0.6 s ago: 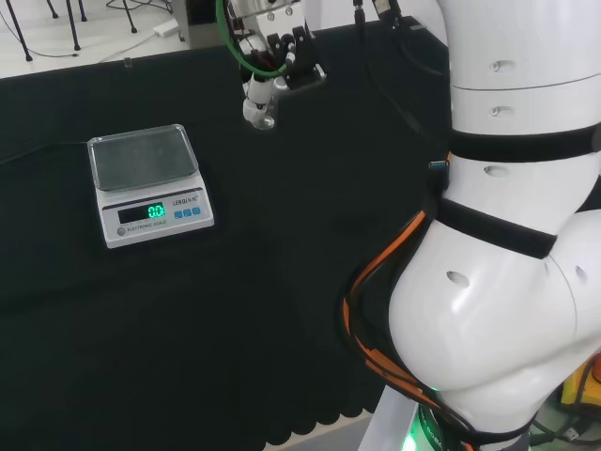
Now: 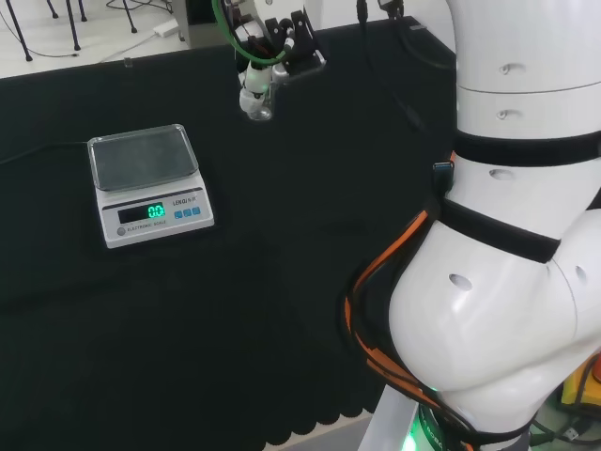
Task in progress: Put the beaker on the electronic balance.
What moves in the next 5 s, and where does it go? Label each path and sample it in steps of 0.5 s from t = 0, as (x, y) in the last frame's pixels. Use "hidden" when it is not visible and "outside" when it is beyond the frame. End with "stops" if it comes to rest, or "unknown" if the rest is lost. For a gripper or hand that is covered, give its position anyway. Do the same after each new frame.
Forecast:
clear glass beaker: (258, 97) (238, 95) (217, 93) (196, 91) (188, 108) (179, 119) (168, 124) (159, 130) (156, 131) stops
robot's hand: (247, 95) (237, 82) (213, 75) (183, 90) (173, 108) (167, 119) (155, 124) (143, 131) (138, 130) stops

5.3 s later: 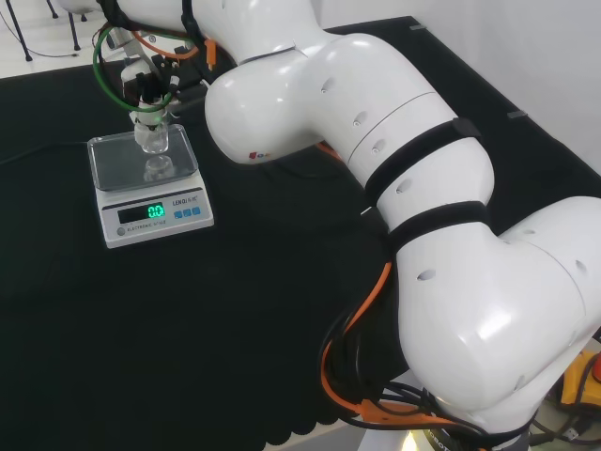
clear glass beaker: (153, 129) (153, 129) (157, 149) (160, 150) (164, 151) stops
robot's hand: (138, 129) (138, 129) (147, 152) (155, 169) (153, 167) (127, 134) (119, 112) (139, 92) (174, 61) (204, 65) (229, 74)

